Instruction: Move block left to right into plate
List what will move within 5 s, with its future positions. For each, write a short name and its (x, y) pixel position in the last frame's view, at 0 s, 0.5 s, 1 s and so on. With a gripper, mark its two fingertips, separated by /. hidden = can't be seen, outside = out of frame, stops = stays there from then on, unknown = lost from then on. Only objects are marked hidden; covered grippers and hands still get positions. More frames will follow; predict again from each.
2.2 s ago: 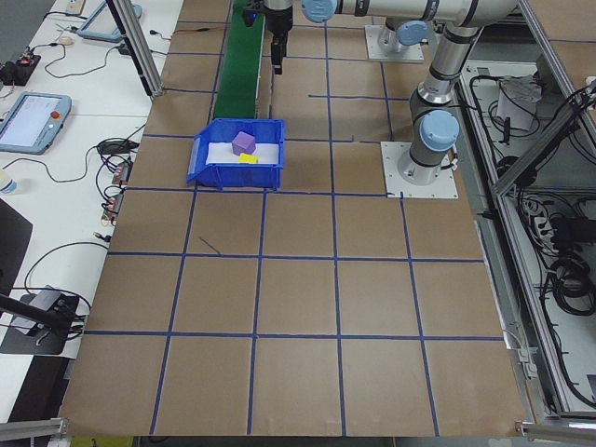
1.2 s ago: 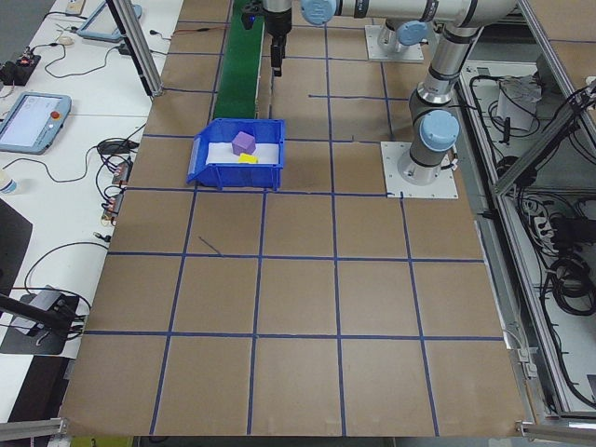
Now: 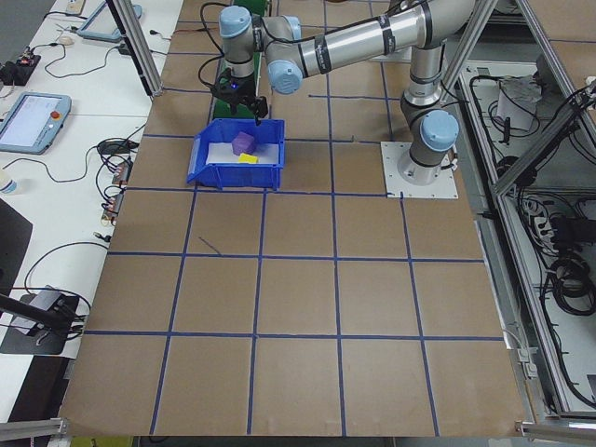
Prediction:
purple block: (244, 143) (244, 143) (244, 143) (244, 143) (244, 143) (243, 137) (240, 127) (239, 117) (240, 109) (242, 101) (243, 94)
robot's left gripper: (258, 123)/(235, 113) (251, 132)/(226, 127) (257, 140)/(232, 137) (254, 143)/(230, 140) (256, 145)/(233, 142) (252, 145)/(244, 144) (246, 134)/(240, 133) (242, 112)/(235, 109) (236, 92)/(231, 88) (243, 94)/(239, 84) (244, 99)/(243, 83)

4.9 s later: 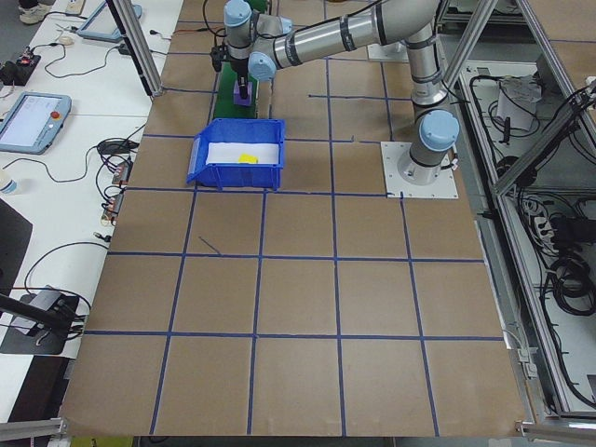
purple block: (243, 94) (244, 91) (244, 88) hidden hidden hidden hidden (247, 61) hidden hidden hidden
yellow block: (248, 162) (248, 162) (248, 162) (248, 162) (248, 162) (248, 162) (248, 162) (246, 158) (235, 128) (223, 98) (228, 90)
robot's left gripper: (244, 99)/(243, 83) (239, 95)/(239, 78) (246, 104)/(241, 87) (261, 129)/(240, 118) (257, 139)/(231, 136) (258, 153)/(232, 153) (259, 160)/(235, 159) (254, 166)/(248, 165) (240, 146)/(235, 145) (227, 93)/(222, 91) (232, 85)/(226, 83)

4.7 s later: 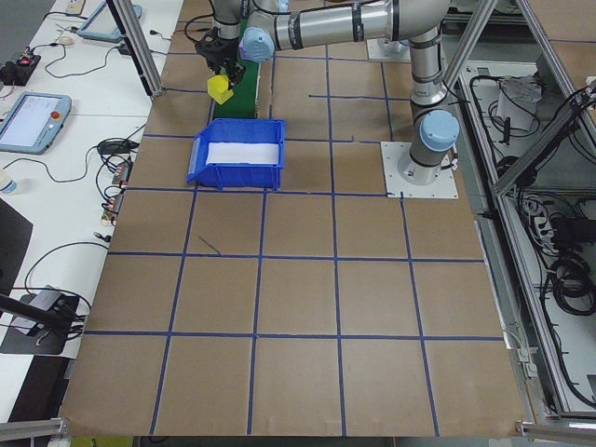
yellow block: (220, 88) (232, 91) (235, 89) (238, 87) (241, 84) (242, 79) (242, 73) (243, 67) (244, 62) (245, 57) (246, 52)
robot's left gripper: (226, 86)/(222, 84) (237, 89)/(231, 85) (253, 94)/(233, 85) (248, 84)/(228, 73) (244, 83)/(225, 69) (244, 98)/(232, 81) (264, 95)/(261, 78) (269, 90)/(268, 74) (271, 87)/(270, 71) stops
robot's right gripper: outside outside outside outside outside outside (256, 3)/outside (253, 9)/outside (257, 13)/(260, 1) (257, 7)/outside (254, 8)/(255, 4)

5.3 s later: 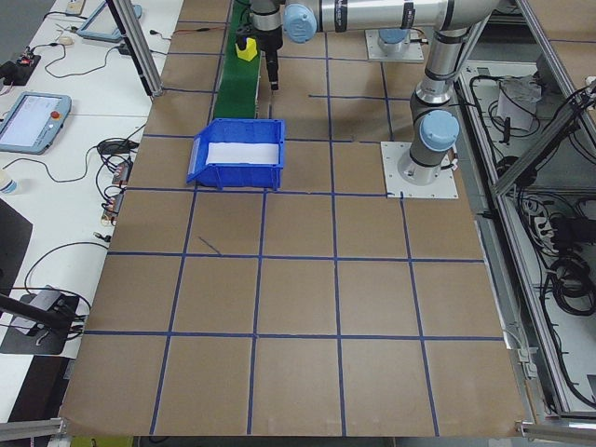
yellow block: (247, 49) (247, 45) (248, 40) (249, 35) (250, 30) (250, 26) (250, 21) (251, 16) (251, 12) (252, 9) (252, 6)
robot's left gripper: (275, 89)/(274, 73) (273, 88)/(272, 72) (272, 79)/(272, 61) stops
robot's right gripper: (257, 1)/outside outside outside outside outside outside outside outside outside outside outside

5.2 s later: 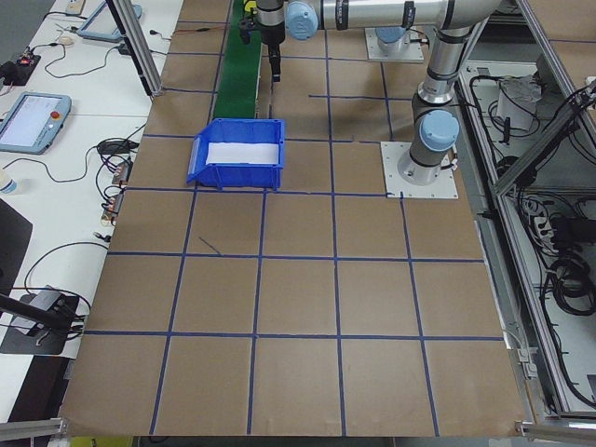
robot's right gripper: outside (252, 2)/(254, 0) outside outside outside outside outside outside outside outside outside

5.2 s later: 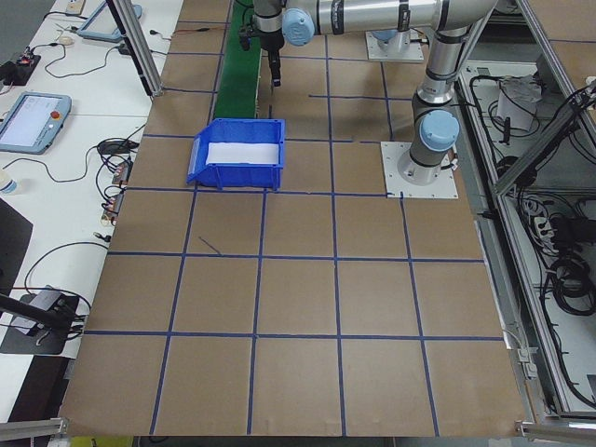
robot's left gripper: (277, 85)/(275, 68) (276, 83)/(274, 66) (276, 81)/(274, 64) (275, 80)/(273, 63) (272, 72)/(271, 56) stops

